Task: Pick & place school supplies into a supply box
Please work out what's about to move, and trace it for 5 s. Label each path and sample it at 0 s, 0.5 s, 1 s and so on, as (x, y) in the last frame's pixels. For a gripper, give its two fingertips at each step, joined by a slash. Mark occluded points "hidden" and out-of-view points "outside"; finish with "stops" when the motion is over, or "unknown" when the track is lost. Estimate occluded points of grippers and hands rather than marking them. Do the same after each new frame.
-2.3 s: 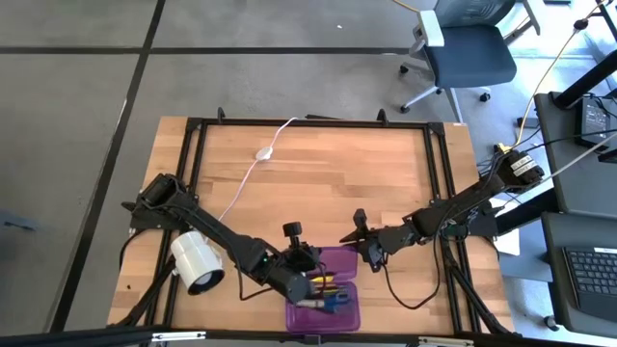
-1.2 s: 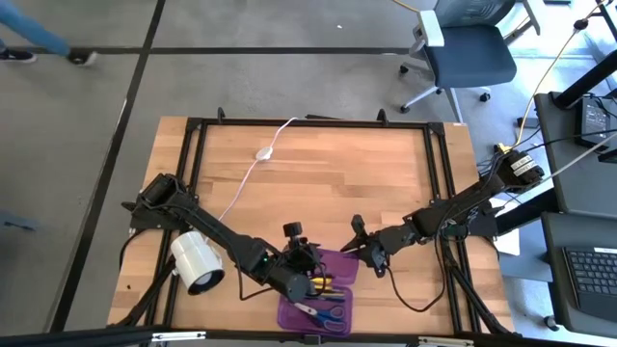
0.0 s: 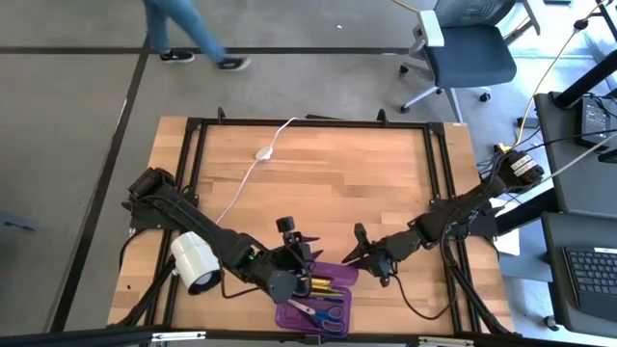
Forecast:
robot's left gripper: (319, 238)/(321, 249) (318, 238)/(322, 248) (318, 247)/(321, 258) (317, 277)/(319, 287) (311, 297)/(313, 307) (308, 299)/(310, 309) (290, 337)/outside (292, 342)/outside (302, 325)/(302, 336) (316, 307)/(316, 317) (317, 305)/(316, 316)
robot's right gripper: (345, 266)/(342, 262) (355, 291)/(352, 286) (349, 303)/(345, 298) (348, 307)/(344, 302) (348, 312)/(344, 307) (359, 321)/(355, 316) (359, 319)/(356, 314) (358, 318)/(355, 312) (358, 317)/(355, 311) (355, 311)/(352, 305) (355, 311)/(352, 305)

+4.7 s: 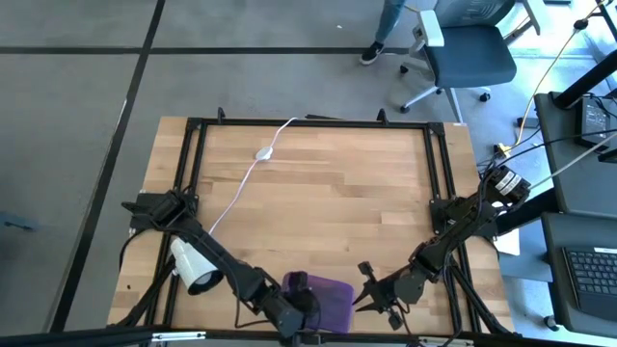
purple plastic supply box: (316, 303) (318, 300) (319, 298) (322, 284) (325, 271) stops
blue-handled scissors: (319, 308) (321, 306) (322, 304) (324, 290) (326, 276) stops
robot's left gripper: (316, 308)/(314, 319) (316, 304)/(315, 314) (316, 297)/(316, 307) (322, 282)/(324, 291) (328, 268)/(330, 277) (323, 243)/(324, 254) (322, 235)/(320, 244) (281, 207)/(279, 216) (261, 196)/(260, 205) (251, 191)/(249, 200) (248, 190)/(247, 198)
robot's right gripper: (355, 311)/(352, 305) (355, 311)/(352, 305) (354, 309)/(352, 303) (354, 309)/(352, 303) (358, 309)/(356, 303) (374, 284)/(372, 278) (382, 254)/(380, 249) (384, 239)/(381, 234) (385, 230)/(382, 225) (386, 222)/(383, 217) (390, 217)/(387, 212)

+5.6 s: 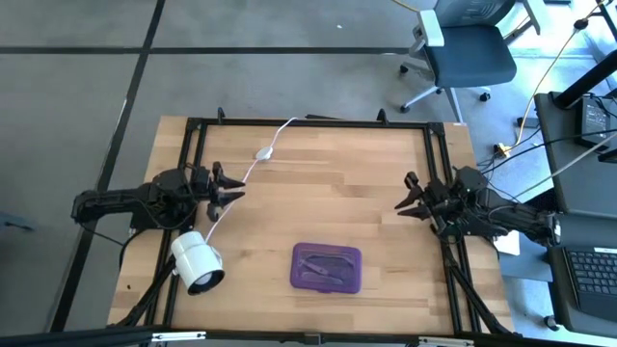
robot's right gripper: (397, 212)/(394, 207) (395, 205)/(393, 200) (392, 188)/(392, 183) stops

